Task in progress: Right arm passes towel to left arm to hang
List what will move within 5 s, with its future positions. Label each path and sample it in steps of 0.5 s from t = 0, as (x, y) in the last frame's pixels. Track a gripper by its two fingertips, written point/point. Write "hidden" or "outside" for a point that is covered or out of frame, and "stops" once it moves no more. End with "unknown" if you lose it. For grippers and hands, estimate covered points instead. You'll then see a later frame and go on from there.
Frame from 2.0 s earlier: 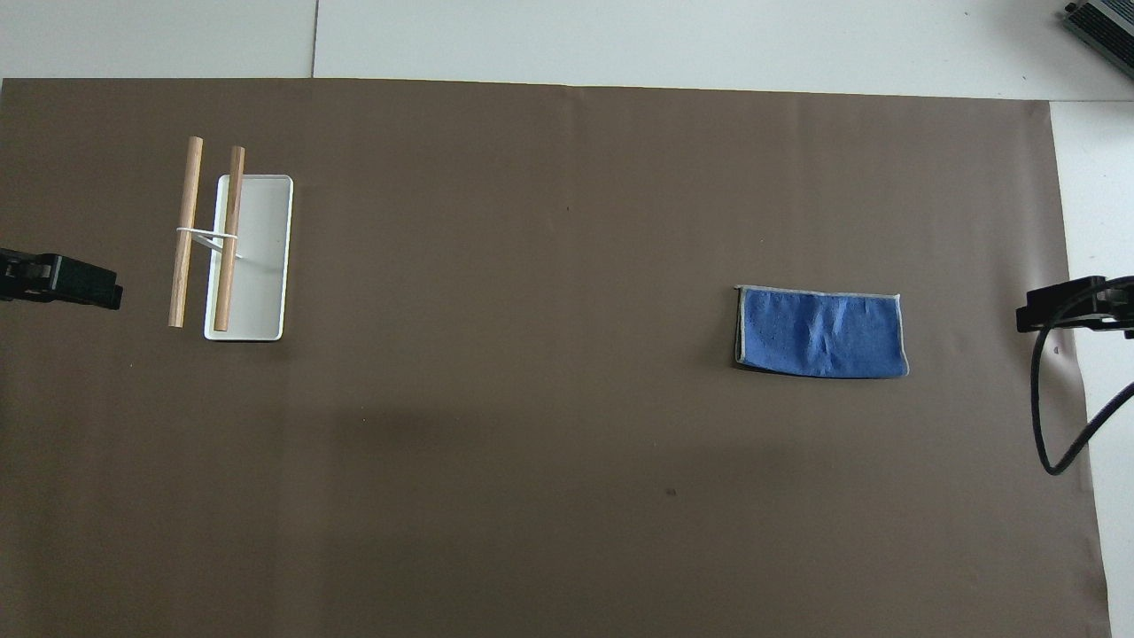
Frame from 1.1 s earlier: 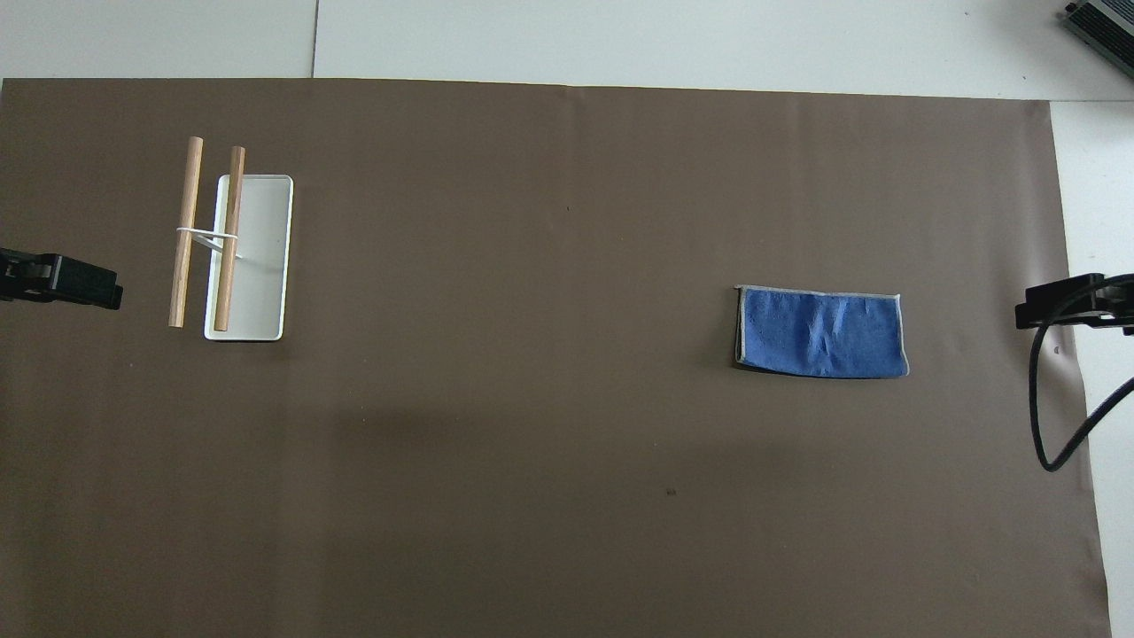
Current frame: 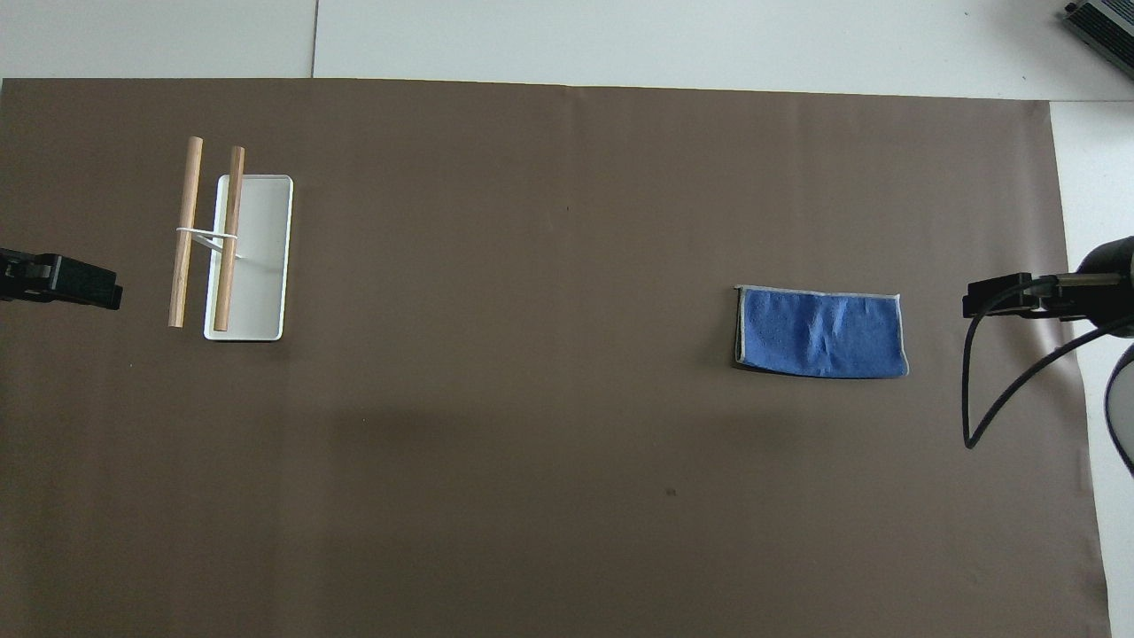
blue towel: (822, 331) (822, 331) (822, 331) (822, 331) (822, 330) (817, 321) (808, 300) (773, 279) (660, 273) (548, 296) (506, 298)
robot's left gripper: (107, 299)/(6, 292) (107, 299)/(6, 292) (107, 299)/(6, 292) (107, 299)/(6, 292) (107, 299)/(6, 292) (107, 299)/(6, 292) (107, 299)/(6, 292) (107, 299)/(6, 292) (110, 299)/(9, 292) (185, 293)/(96, 300) (301, 292)/(237, 343)
robot's right gripper: (1037, 304)/(951, 301) (919, 304)/(849, 306) (870, 320)/(808, 321) (858, 323)/(798, 325) (852, 328)/(795, 330) (828, 325)/(812, 326) (816, 299)/(814, 300) (764, 255)/(761, 255) (657, 269)/(654, 269) (549, 295)/(547, 295) (468, 295)/(466, 294)

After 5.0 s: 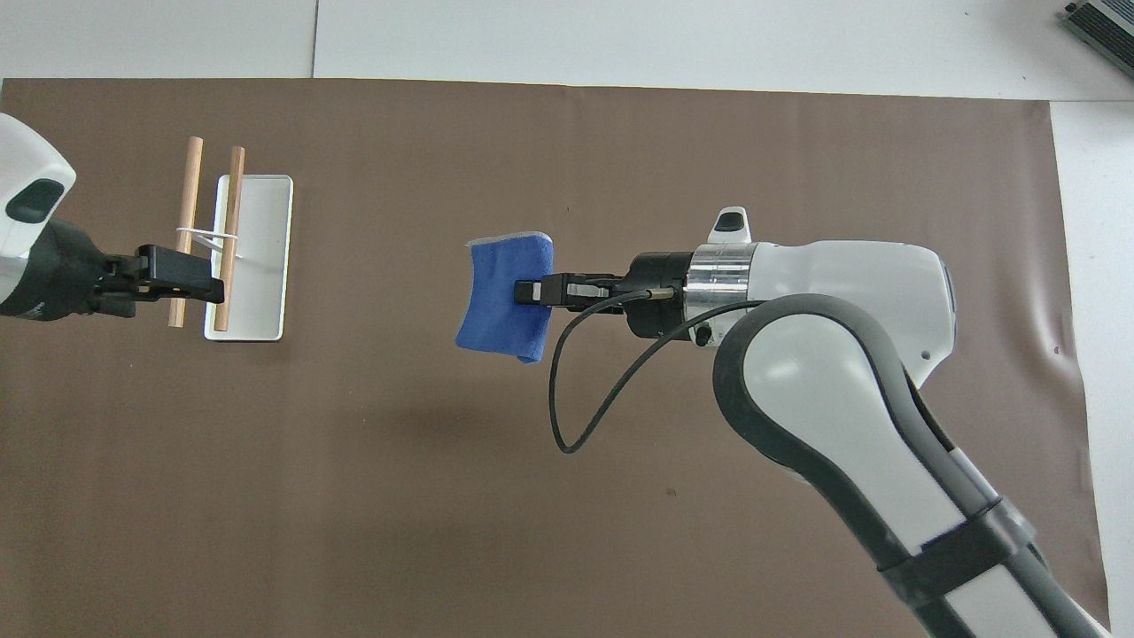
blue towel: (507, 298) (436, 307) (438, 307) (449, 308) (442, 285) (438, 281) (439, 282) (444, 279) (430, 280) (362, 277) (297, 264)
robot's left gripper: (300, 292)/(236, 343) (363, 290)/(335, 370) (383, 254)/(390, 337) (384, 252)/(398, 332) (378, 261)/(388, 341) (375, 239)/(399, 322) (394, 241)/(414, 304) (404, 268)/(405, 270) (370, 255)/(370, 257) (354, 257)/(355, 259) (251, 225)/(252, 227)
robot's right gripper: (469, 294)/(466, 294) (445, 304)/(443, 303) (447, 304)/(445, 303) (448, 304)/(446, 303) (450, 267)/(448, 266) (439, 275)/(437, 274) (444, 275)/(442, 274) (449, 271)/(447, 270) (479, 253)/(466, 244) (596, 239)/(547, 225) (704, 217)/(647, 225)

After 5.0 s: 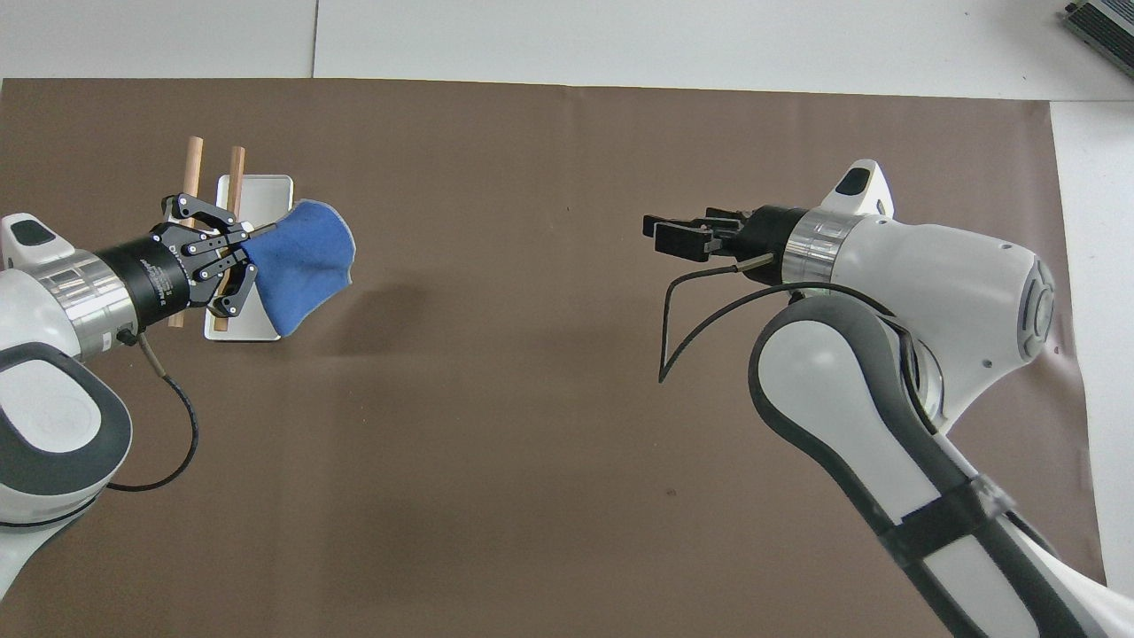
blue towel: (298, 264) (235, 237) (205, 216) (184, 215) (177, 217) (182, 223) (202, 229) (222, 230) stops
robot's left gripper: (252, 225)/(253, 227) (177, 188)/(178, 189) (130, 175)/(131, 177) (95, 177)/(97, 179) (79, 189)/(81, 190) (53, 186)/(88, 212) (21, 173)/(88, 230) outside/(57, 238) outside/(25, 229) (114, 153)/(108, 245) (217, 207)/(188, 294)
robot's right gripper: (703, 217)/(646, 224) (786, 218)/(720, 240) (895, 232)/(813, 242) (1072, 282)/(973, 278) (1088, 299)/(988, 291) (1089, 303)/(990, 294) (1087, 307)/(989, 297) stops

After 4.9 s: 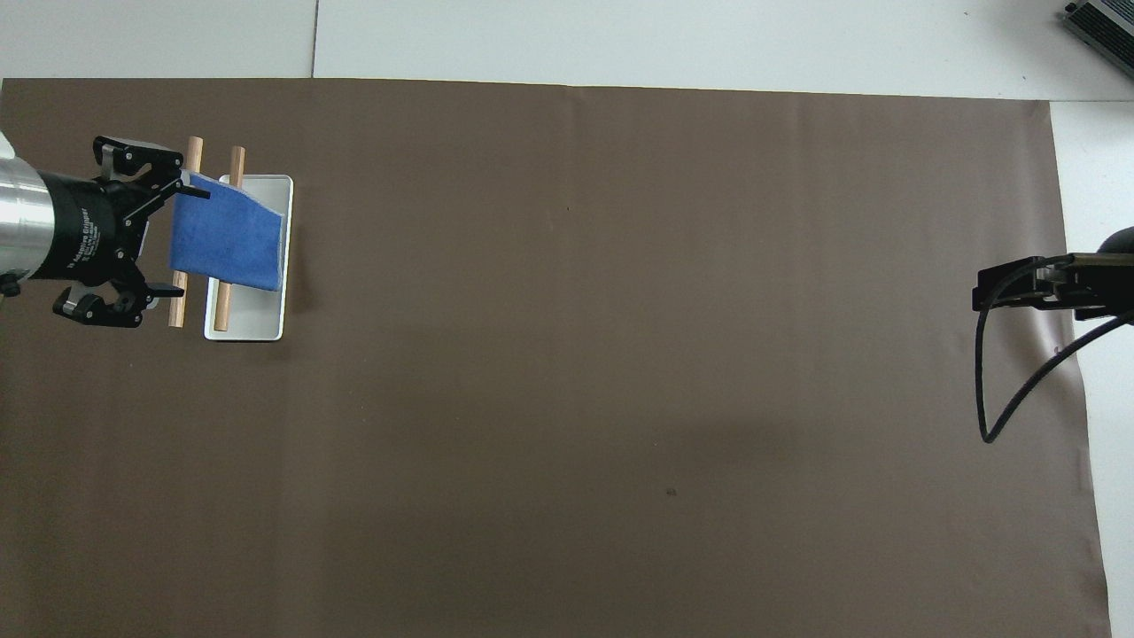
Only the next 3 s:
robot's left gripper: (196, 197)/(171, 287) (234, 249)/(177, 320) (191, 293)/(98, 315) (126, 284)/(23, 290) (105, 282)/(0, 284) (102, 293)/(1, 279) (101, 296)/outside

